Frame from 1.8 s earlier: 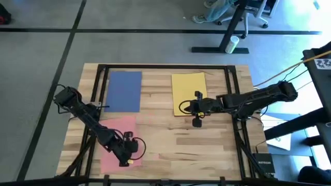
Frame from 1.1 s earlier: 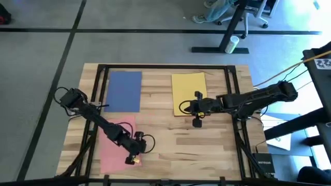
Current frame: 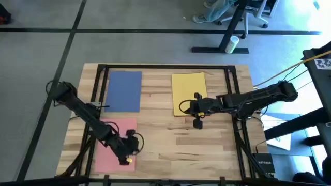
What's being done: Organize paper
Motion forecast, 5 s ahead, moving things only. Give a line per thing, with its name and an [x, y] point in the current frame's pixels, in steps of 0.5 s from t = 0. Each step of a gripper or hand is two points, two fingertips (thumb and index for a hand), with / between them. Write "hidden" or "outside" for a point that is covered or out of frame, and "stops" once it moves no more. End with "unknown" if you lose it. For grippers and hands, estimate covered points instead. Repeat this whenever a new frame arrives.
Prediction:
yellow paper sheet: [190, 94] [190, 94] [190, 94] [191, 94] [193, 94] [202, 94] [206, 93] [209, 93] stops
left gripper: [134, 153]/[134, 153] [146, 133]/[146, 132] [153, 120]/[153, 119] [157, 111]/[157, 111] [157, 108]/[157, 107] stops
right gripper: [185, 111]/[185, 112] [179, 111]/[179, 112] [186, 103]/[186, 104] [192, 98]/[192, 99] [195, 99]/[195, 100] [202, 100]/[202, 101] [205, 99]/[205, 100] [207, 98]/[207, 99] [204, 101]/[204, 102] [197, 108]/[198, 109] [196, 110]/[196, 111]

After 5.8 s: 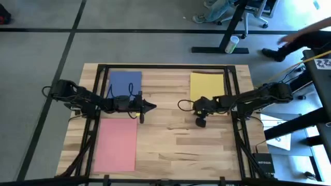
yellow paper sheet: [208, 94] [208, 94] [206, 95] [201, 97] [199, 97] [192, 99] [189, 99] [189, 99] [189, 99] [186, 97] [179, 96]
white wipes canister: [232, 44] [235, 46] [249, 46] [285, 44] [285, 43] [285, 45] [287, 46] [286, 46] [284, 48] [288, 47] [293, 46]
left gripper: [157, 106]/[157, 106] [157, 107]/[157, 106] [157, 107]/[157, 106] [157, 107]/[157, 106] [157, 108]/[157, 107] [158, 109]/[158, 109] [159, 109]/[159, 108] [168, 107]/[168, 106] [176, 108]/[176, 107] [174, 107]/[174, 105] [167, 106]/[167, 105]
right gripper: [193, 113]/[194, 114] [189, 109]/[190, 111] [189, 106]/[190, 108] [184, 108]/[185, 109] [182, 105]/[183, 107] [174, 106]/[174, 108] [174, 100]/[175, 102] [183, 97]/[183, 98] [186, 96]/[186, 97] stops
hand on the left: outside [298, 55]/[294, 58] [299, 45]/[295, 48] [284, 41]/[279, 43] [285, 40]/[279, 42] [287, 40]/[280, 42] [288, 40]/[282, 42] [287, 42]/[280, 44] [285, 42]/[278, 44] [288, 40]/[282, 42] [292, 39]/[286, 41]
hand on the right: [284, 45]/[277, 43] [256, 41]/[249, 39] [252, 41]/[246, 38] [286, 32]/[278, 32] [287, 26]/[280, 23] [291, 32]/[284, 30] [293, 36]/[288, 34] [293, 32]/[288, 31] [294, 31]/[290, 30] [297, 25]/[294, 24] [298, 22]/[294, 21]

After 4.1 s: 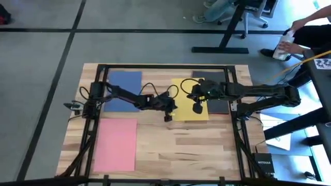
yellow paper sheet: [189, 99] [185, 97] [177, 96] [168, 97] [163, 97] [162, 97] [162, 96] [162, 94] [162, 92] stops
white wipes canister: [283, 48] [289, 46] [294, 46] [296, 49] [296, 50] [295, 51] [293, 52] [292, 52] [293, 51] [294, 51] [297, 51]
left gripper: [177, 108]/[177, 107] [173, 106]/[173, 105] [166, 107]/[166, 106] [157, 108]/[157, 107] [152, 105]/[152, 104] [156, 102]/[156, 101] [158, 100]/[158, 99] [158, 100]/[158, 99] [161, 104]/[161, 103] [164, 109]/[164, 108] [163, 111]/[163, 110]
right gripper: [187, 96]/[187, 97] [188, 96]/[188, 98] [189, 97]/[189, 98] [189, 97]/[189, 98] [189, 98]/[189, 99] [189, 98]/[189, 99] [189, 98]/[189, 99] [189, 99]/[189, 100] [191, 104]/[192, 106] [193, 109]/[194, 112] [196, 110]/[198, 116]
hand on the left: [284, 42]/[278, 44] [289, 40]/[283, 42] [293, 38]/[287, 41] [296, 39]/[289, 43] [296, 40]/[289, 44] [296, 42]/[288, 46] [295, 43]/[287, 47] [295, 44]/[287, 46] [297, 43]/[290, 45] [299, 42]/[292, 44] [302, 42]/[296, 45]
hand on the right: [294, 30]/[291, 29] [298, 23]/[294, 22] [297, 23]/[293, 22] [297, 30]/[292, 29] [298, 31]/[293, 29] [303, 21]/[299, 18] [302, 26]/[298, 24] [297, 39]/[292, 40] [299, 39]/[294, 39] [301, 38]/[297, 39] [306, 39]/[302, 39]

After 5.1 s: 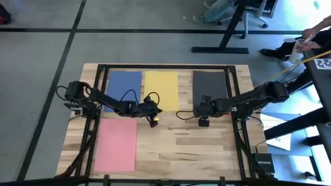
black paper sheet: [210, 92] [210, 92] [210, 92] [201, 99] [190, 109] [181, 121] [176, 127] [169, 132] [164, 137] stops
white wipes canister: [298, 52] [300, 52] [306, 43] [291, 44] [270, 46] [244, 44] [232, 44] stops
left gripper: [162, 111]/[162, 110] [162, 111]/[162, 110] [162, 111]/[162, 110] [163, 112]/[163, 111] [164, 112]/[164, 111] [164, 113]/[164, 112] [164, 114]/[164, 113] [163, 122]/[163, 121] [160, 132]/[160, 131] [154, 132]/[154, 131] [155, 134]/[155, 133]
right gripper: [197, 110]/[198, 116] [196, 111]/[197, 115] [196, 112]/[196, 113] [191, 119]/[191, 120] [186, 127]/[186, 128] [179, 138]/[179, 139] [171, 142]/[171, 143] [163, 149]/[163, 150] [152, 151]/[157, 159] [165, 148]/[168, 157] [171, 149]/[173, 154]
hand on the left: [303, 43]/[297, 46] [306, 43]/[300, 47] [314, 36]/[309, 40] [295, 36]/[290, 40] [269, 37]/[264, 41] [245, 38]/[240, 41] [234, 40]/[230, 42] [271, 35]/[266, 35] [323, 33]/[319, 34] outside outside
hand on the right: [308, 39]/[303, 39] [315, 41]/[311, 40] [310, 29]/[304, 28] [306, 25]/[300, 24] [302, 24]/[297, 22] [300, 23]/[296, 21] [299, 22]/[295, 21] [308, 26]/[304, 24] [329, 31]/[326, 29] outside outside

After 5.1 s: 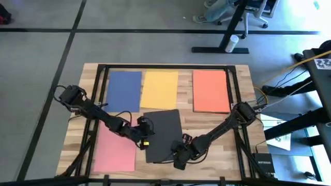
black paper sheet: [163, 136] [163, 136] [163, 138] [163, 139] [163, 139] [162, 140] [160, 142] stops
right gripper: [172, 149]/[174, 154] [172, 152]/[173, 154] [169, 156]/[170, 157] [168, 159]/[169, 161] [171, 157]/[172, 158] [169, 157]/[170, 158] [168, 158]/[169, 159] [167, 158]/[168, 160] [182, 136]/[182, 138] [189, 124]/[189, 127] [195, 112]/[196, 117]

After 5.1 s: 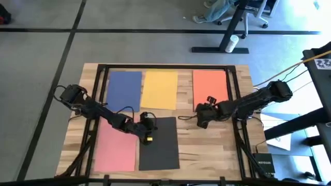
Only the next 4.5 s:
left gripper: [158, 129]/[158, 128] [160, 120]/[160, 119] [160, 121]/[160, 120] [160, 121]/[160, 120] [160, 121]/[160, 120] [160, 122]/[160, 121] [160, 121]/[160, 120] [161, 119]/[161, 118] stops
right gripper: [197, 110]/[198, 115] [194, 106]/[195, 112] [194, 108]/[194, 111] [193, 109]/[193, 110] [196, 115]/[196, 116] [199, 124]/[200, 125] [206, 137]/[207, 139] [203, 128]/[205, 133] [202, 123]/[204, 128] [200, 119]/[202, 122]

